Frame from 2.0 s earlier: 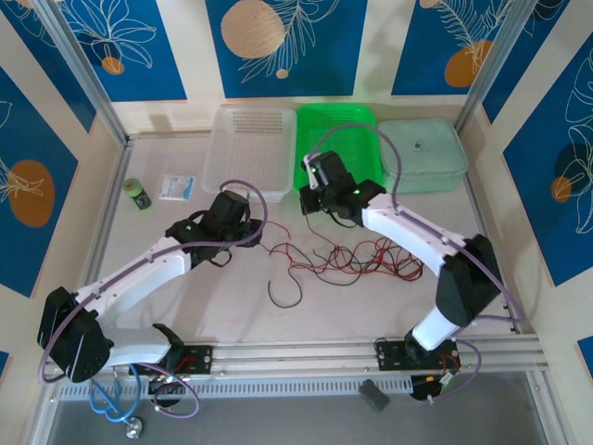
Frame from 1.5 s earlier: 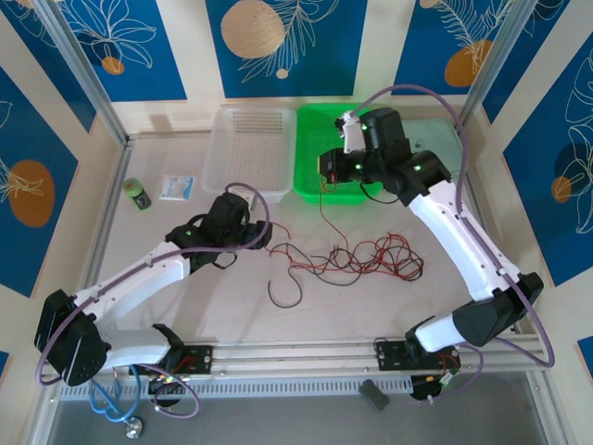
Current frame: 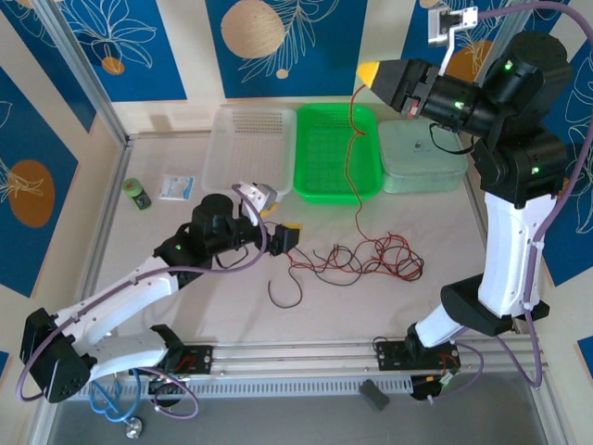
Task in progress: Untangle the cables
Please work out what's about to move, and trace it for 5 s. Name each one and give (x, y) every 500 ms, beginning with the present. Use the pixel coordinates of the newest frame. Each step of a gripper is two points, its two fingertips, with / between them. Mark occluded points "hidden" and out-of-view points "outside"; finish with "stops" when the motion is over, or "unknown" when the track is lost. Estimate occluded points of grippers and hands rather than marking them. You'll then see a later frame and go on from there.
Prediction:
short red cable: (359, 178) (363, 162) (376, 140) (389, 119) (376, 116) (363, 113) (341, 106) (327, 110) (326, 138) (327, 158) (340, 150)
short black cable: (377, 258) (379, 254) (381, 248) (384, 243) (364, 247) (345, 250) (342, 247) (339, 245) (338, 243) (336, 239) (338, 222)
long red cable: (393, 258) (393, 258) (393, 258) (393, 258) (390, 257) (386, 257) (383, 258) (380, 259) stops
robot's left gripper: (278, 206)/(301, 227) (329, 196)/(348, 221) (350, 236)/(365, 260) (381, 225)/(396, 251) (388, 231)/(388, 231) (346, 242)/(346, 243) (339, 234)/(340, 235) (335, 232)/(335, 232) (324, 225)/(325, 225) (323, 218)/(323, 218) (331, 190)/(331, 191)
robot's right gripper: (360, 67)/(360, 67) (371, 41)/(372, 41) outside outside outside outside outside (337, 35)/(337, 35) (332, 96)/(332, 96) (328, 127)/(337, 130) (344, 160)/(363, 166)

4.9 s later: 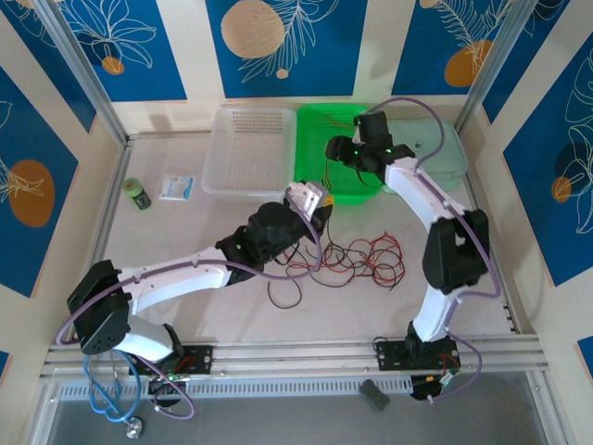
short black cable: (337, 226) (339, 203) (319, 179) (298, 155) (277, 148) (256, 153) (252, 158) (254, 161) stops
long black cable: (302, 274) (302, 274) (302, 274) (302, 274) (302, 274) (302, 274) (302, 274) (302, 274) (302, 274) (301, 271) (300, 257)
robot's left gripper: (330, 198)/(330, 198) (330, 166)/(331, 167) (330, 160)/(330, 161) (316, 140)/(316, 140) (272, 86)/(272, 87) (250, 104)/(250, 104) (248, 126)/(253, 127) (244, 150)/(263, 153) (249, 141)/(280, 151) (243, 170)/(274, 180) (247, 191)/(277, 203)
robot's right gripper: (333, 150)/(350, 156) (372, 220)/(388, 231) (369, 261)/(381, 274) (369, 261)/(376, 269) (369, 245)/(380, 256) (368, 248)/(380, 258) (344, 248)/(359, 254) (305, 246)/(320, 246) (304, 250)/(314, 249) (307, 248)/(307, 248) (310, 201)/(310, 201)

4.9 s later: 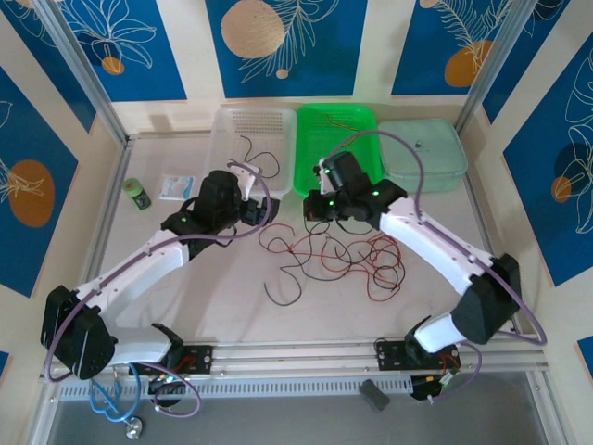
long black cable: (298, 261) (307, 245) (313, 231) (317, 211) (322, 196) (328, 182) (336, 154) (328, 138) (320, 122) (290, 118) (264, 126)
red cable: (293, 244) (300, 242) (309, 234) (318, 223) (322, 216) (320, 216) (311, 225) (299, 239) (287, 252) (280, 260) (278, 261)
red cable: (354, 260) (354, 260) (354, 260) (354, 260) (354, 260) (353, 260) (349, 260) (343, 261) (338, 263) stops
robot's left gripper: (244, 188)/(274, 200) (268, 195)/(293, 210) (292, 207)/(314, 224) (288, 227)/(308, 247) (310, 215)/(332, 239) (315, 222)/(315, 222) (297, 234)/(297, 234) (288, 245)/(288, 245) (281, 261)/(281, 261) (278, 266)/(278, 266) (278, 271)/(278, 271)
robot's right gripper: (307, 210)/(308, 210) (314, 187)/(314, 187) (321, 164)/(321, 165) (327, 144)/(327, 144) (330, 143)/(330, 143) (342, 133)/(342, 133) (363, 94)/(363, 94) (368, 66)/(369, 66) (330, 42)/(330, 42) (286, 27)/(286, 27) (257, 43)/(257, 43)

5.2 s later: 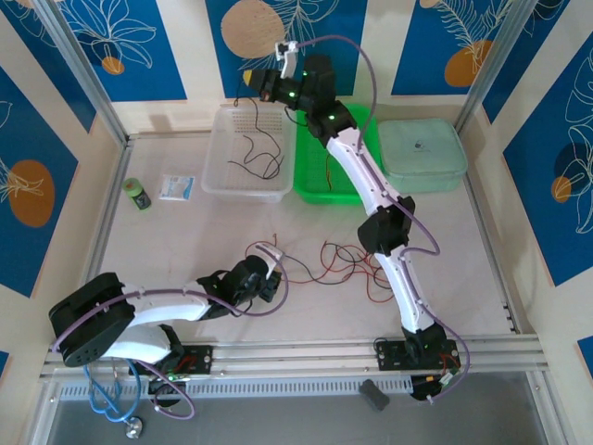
long black cable: (260, 133) (257, 150) (254, 167) stops
red cable: (278, 261) (279, 258) (281, 254) (280, 254) (280, 254) (280, 254) (280, 254) (277, 253) (279, 231) (273, 214) (267, 198)
robot's left gripper: (277, 272)/(278, 272) (272, 258)/(288, 268) (251, 236)/(275, 248) (250, 237)/(269, 241) (254, 233)/(269, 237) (265, 231)/(275, 233) (251, 242)/(262, 247) (253, 250)/(253, 250) (261, 215)/(261, 215) (256, 201)/(257, 201) (253, 180)/(253, 180)
robot's right gripper: (247, 74)/(247, 74) (257, 126)/(257, 126) (255, 150)/(267, 151) (265, 143)/(281, 145) (311, 176)/(327, 179) (332, 197)/(347, 200) (339, 197)/(354, 201) (340, 200)/(355, 203) (338, 212)/(352, 216) (309, 241)/(322, 244) (303, 265)/(313, 267)

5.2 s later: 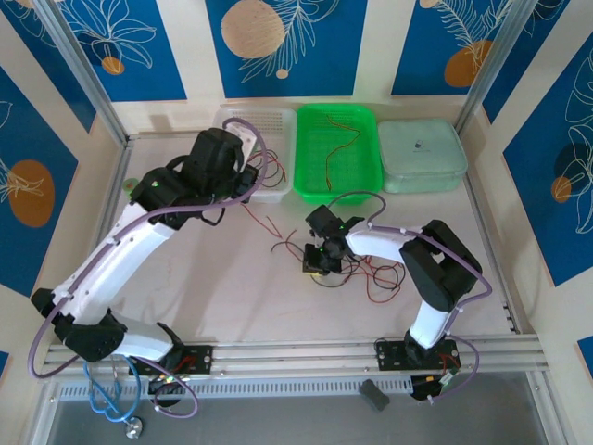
red cable: (265, 193) (258, 173) (306, 147) (325, 148) (334, 165) stops
red cable: (331, 258) (331, 258) (331, 258) (331, 258) (331, 258) (331, 258) (331, 258) (331, 258) (331, 256) (331, 251) (330, 239)
robot's left gripper: (246, 169)/(246, 169) (233, 147)/(234, 147) (284, 112)/(284, 112) (313, 113)/(313, 113) (317, 142)/(335, 150) (311, 128)/(340, 143) (256, 152)/(291, 165) (232, 177)/(268, 187) (223, 178)/(260, 188) (222, 179)/(259, 189) (234, 195)/(265, 208)
robot's right gripper: (308, 271)/(311, 272) (310, 272)/(319, 274) (328, 252)/(348, 255) (351, 261)/(371, 267) (351, 263)/(371, 269) (335, 269)/(352, 272) (299, 246)/(310, 246) (285, 241)/(295, 240) (289, 239)/(295, 238) (293, 240)/(293, 240) (292, 206)/(292, 206)

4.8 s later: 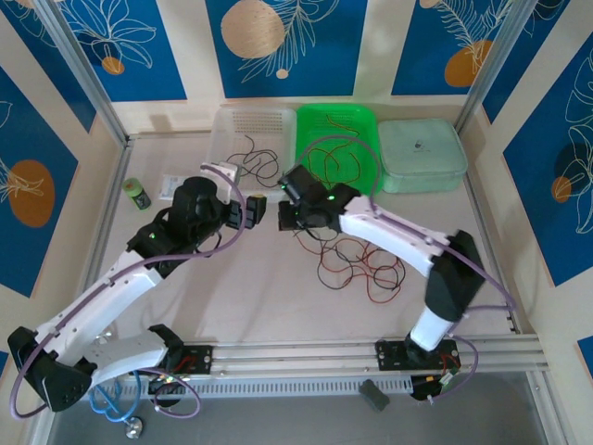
red cable: (331, 248) (329, 221) (321, 192) (316, 177) (326, 150) (336, 130) (344, 119) (352, 109) (343, 125) (332, 148) (329, 164)
long red cable: (365, 270) (361, 268) (347, 265) (345, 262) stops
robot's left gripper: (224, 185)/(259, 196) (256, 203)/(283, 220) (292, 197)/(316, 219) (319, 196)/(340, 222) (329, 204)/(329, 204) (322, 215)/(322, 215) (286, 195)/(316, 209) (262, 193)/(297, 206) (264, 215)/(295, 231) (265, 227)/(295, 245) (276, 220)/(305, 236)
robot's right gripper: (288, 219)/(289, 218) (294, 179)/(294, 179) (299, 133)/(299, 133) (300, 116)/(301, 116) (318, 88)/(318, 88) (357, 41)/(357, 41) (370, 28)/(371, 28) (361, 2)/(361, 2) (342, 34)/(342, 34) (325, 108)/(325, 108) (317, 144)/(329, 148)

